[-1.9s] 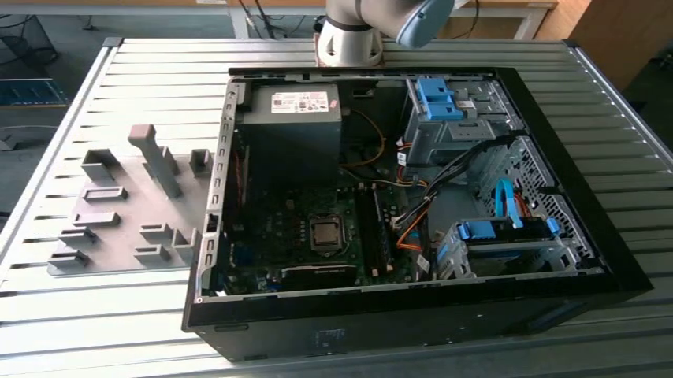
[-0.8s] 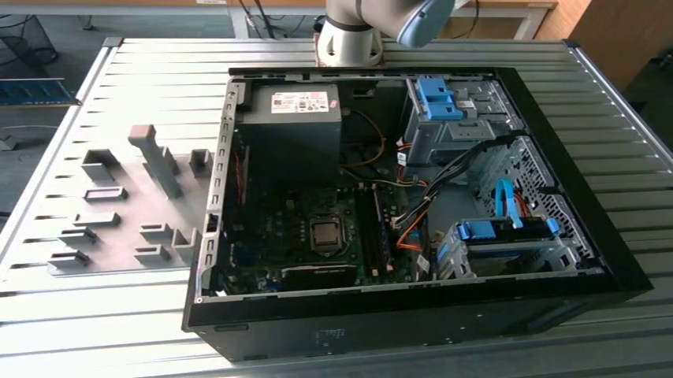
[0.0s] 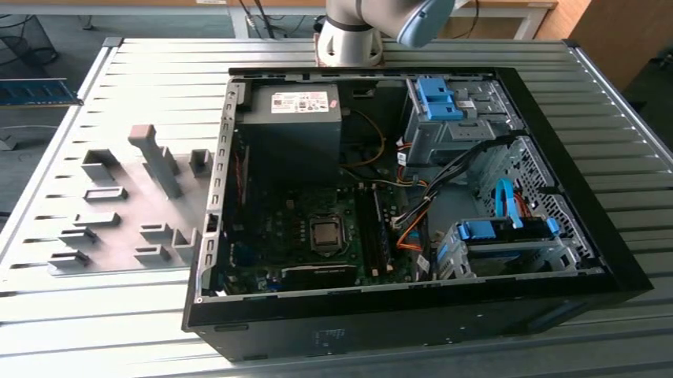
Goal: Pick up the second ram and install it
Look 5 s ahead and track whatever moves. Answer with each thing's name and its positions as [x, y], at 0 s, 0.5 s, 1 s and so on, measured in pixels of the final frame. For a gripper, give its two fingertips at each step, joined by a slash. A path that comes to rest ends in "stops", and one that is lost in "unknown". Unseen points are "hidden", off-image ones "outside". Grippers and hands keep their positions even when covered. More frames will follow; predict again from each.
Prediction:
blue RAM stick: [0, 92] [1, 92] [3, 92] [3, 92] [4, 92] [8, 92] [13, 92] [18, 92] [24, 92] [30, 92] [35, 92]
gripper: outside outside outside outside outside [2, 97]/[1, 100] [7, 97]/[5, 100] [12, 97]/[10, 100] [19, 97]/[18, 100] [25, 97]/[24, 100] [32, 97]/[30, 100]

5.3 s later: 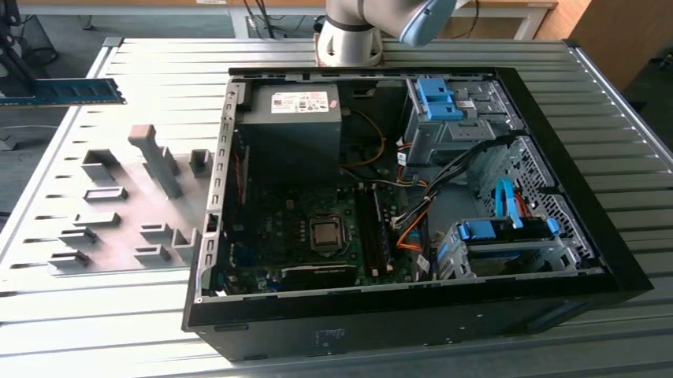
blue RAM stick: [38, 92] [41, 92] [44, 92] [53, 93] [64, 94] [74, 94] [84, 94] [94, 94] [102, 94] [109, 94] [114, 94]
gripper: [33, 97]/[31, 100] [33, 97]/[31, 100] [38, 97]/[36, 100] [47, 97]/[46, 100] [57, 97]/[56, 100] [66, 98]/[64, 101] [77, 98]/[75, 101] [90, 99]/[89, 102] [103, 99]/[101, 102] [108, 99]/[107, 102] [109, 99]/[107, 102]

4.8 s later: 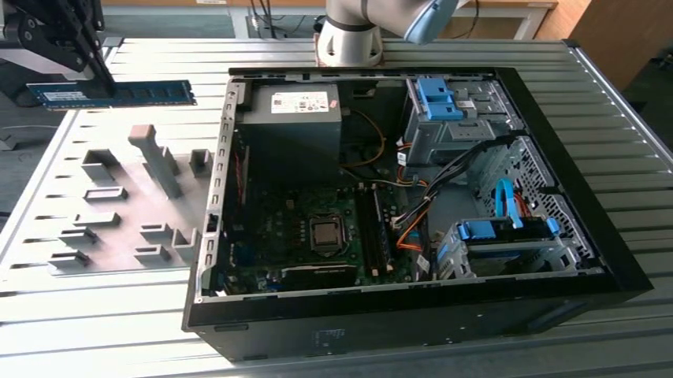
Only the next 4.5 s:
blue RAM stick: [114, 94] [114, 94] [116, 94] [120, 94] [123, 94] [127, 94] [131, 94] [137, 94] [142, 94] [147, 94]
gripper: [109, 99]/[107, 102] [109, 99]/[108, 102] [111, 99]/[110, 102] [116, 99]/[115, 102] [117, 99]/[116, 102] [121, 99]/[120, 102] [125, 99]/[124, 102] [130, 99]/[129, 102] [136, 99]/[135, 102] [141, 99]/[140, 101]

